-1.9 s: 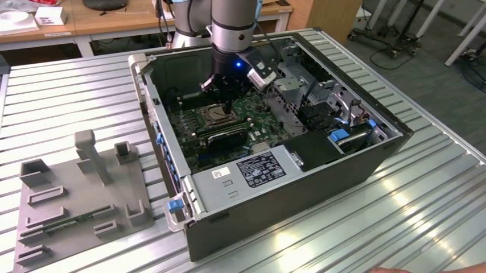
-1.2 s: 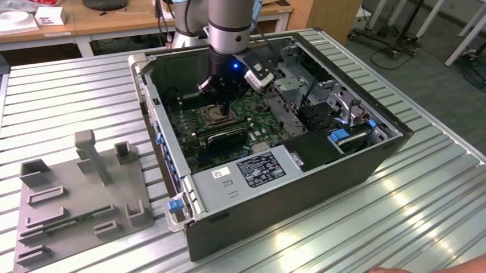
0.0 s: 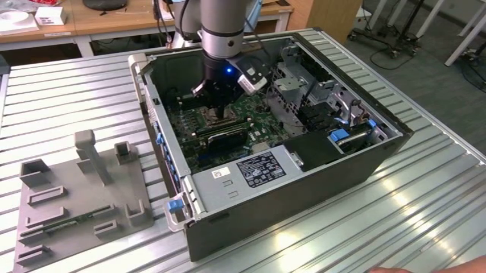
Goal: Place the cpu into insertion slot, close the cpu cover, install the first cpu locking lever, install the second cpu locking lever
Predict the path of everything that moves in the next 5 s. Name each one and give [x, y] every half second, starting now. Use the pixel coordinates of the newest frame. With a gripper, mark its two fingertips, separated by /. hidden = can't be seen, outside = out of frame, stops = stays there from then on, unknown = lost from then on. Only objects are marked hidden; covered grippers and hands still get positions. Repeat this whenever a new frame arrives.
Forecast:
gripper: [221, 118]/[220, 118] [219, 120]/[218, 120] [217, 122]/[217, 122] [216, 123]/[216, 123] [215, 124]/[215, 124] [214, 124]/[214, 124] stops

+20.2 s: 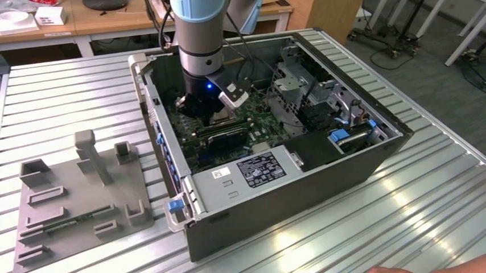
gripper: [208, 125]/[208, 125] [208, 123]/[208, 123] [208, 120]/[208, 120] [208, 119]/[208, 119] [208, 119]/[208, 119] [211, 118]/[211, 118] [215, 117]/[215, 117] [219, 116]/[219, 116] [223, 116]/[222, 116] [223, 113]/[223, 113] [221, 110]/[221, 110]

